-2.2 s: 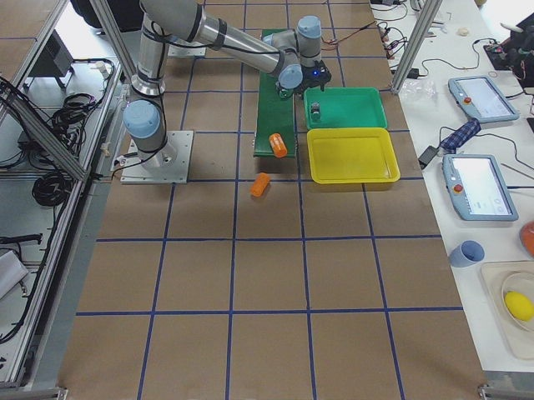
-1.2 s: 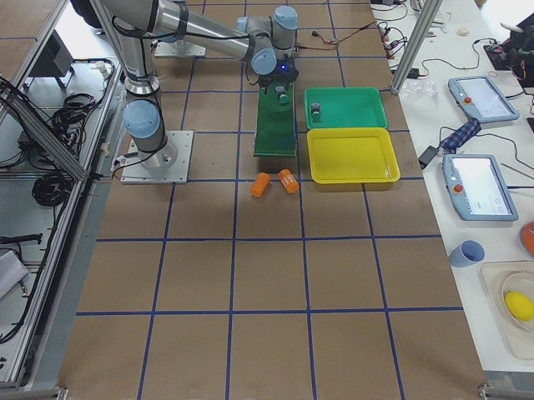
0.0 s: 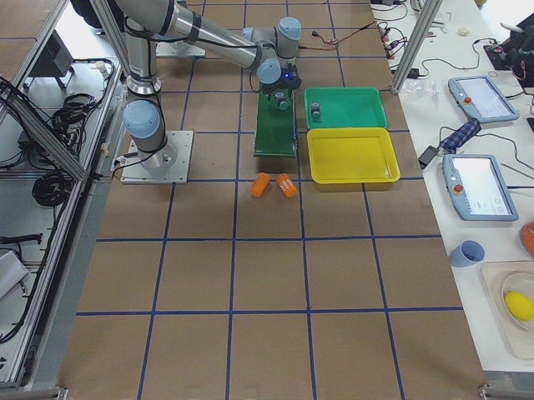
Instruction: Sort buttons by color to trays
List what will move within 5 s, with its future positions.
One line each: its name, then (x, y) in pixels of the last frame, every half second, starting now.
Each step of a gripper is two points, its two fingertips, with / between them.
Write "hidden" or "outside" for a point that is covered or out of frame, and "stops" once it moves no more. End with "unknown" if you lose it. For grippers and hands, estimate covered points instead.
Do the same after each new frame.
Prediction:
green push button: (282, 102) (283, 104) (297, 100) (313, 96) (326, 92) (325, 94) (323, 96) (322, 98) (322, 98) (322, 98) hidden
yellow push button: hidden hidden hidden hidden (279, 89) (279, 91) (279, 94) (279, 97) (279, 100) (279, 103) (294, 116)
robot's right gripper: (289, 98)/(270, 101) (286, 101)/(275, 103) (299, 92)/(290, 94) (324, 85)/(315, 88) (329, 90)/(321, 93) (331, 82)/(314, 90) (308, 84)/(288, 88) (290, 93)/(270, 95) (288, 96)/(268, 97) (285, 100)/(267, 101) (290, 105)/(281, 106)

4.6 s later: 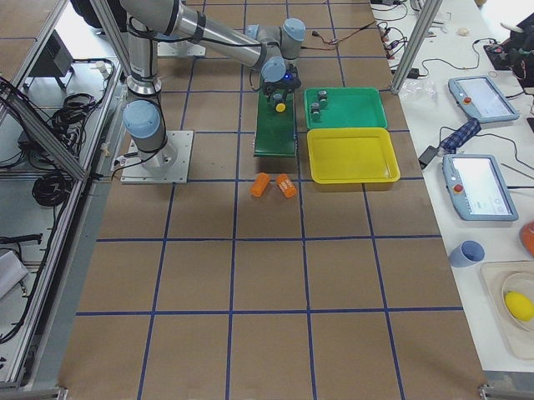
yellow push button: (279, 103) (296, 117) (314, 131) (322, 143) (321, 151) stops
yellow push button: hidden hidden hidden hidden hidden hidden (279, 96) (279, 98) (281, 101) (284, 104) (288, 107)
robot's right gripper: (285, 101)/(268, 102) (292, 105)/(283, 106) (319, 121)/(310, 123) (331, 148)/(322, 151) (325, 131)/(306, 136) (298, 100)/(277, 103) (287, 87)/(266, 88) (287, 90)/(267, 91) (288, 95)/(268, 96) (286, 101)/(271, 101) (291, 104)/(282, 105)

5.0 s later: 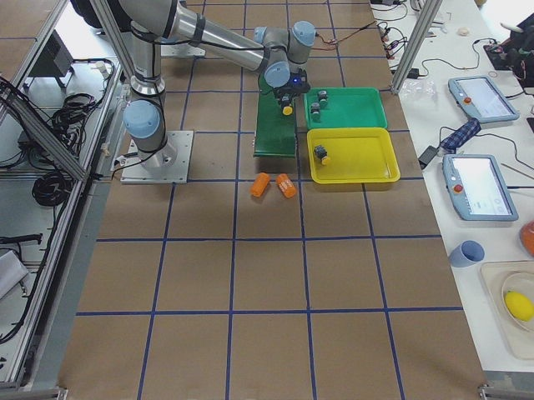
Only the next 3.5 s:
yellow push button: (286, 107) (312, 114) (321, 130) (329, 147) (331, 152) stops
robot's right gripper: (290, 104)/(281, 105) (314, 109)/(305, 111) (334, 132)/(325, 134) (338, 140)/(329, 143) (342, 130)/(324, 140) (324, 94)/(312, 109) (293, 65)/(286, 82) (276, 61)/(273, 78)

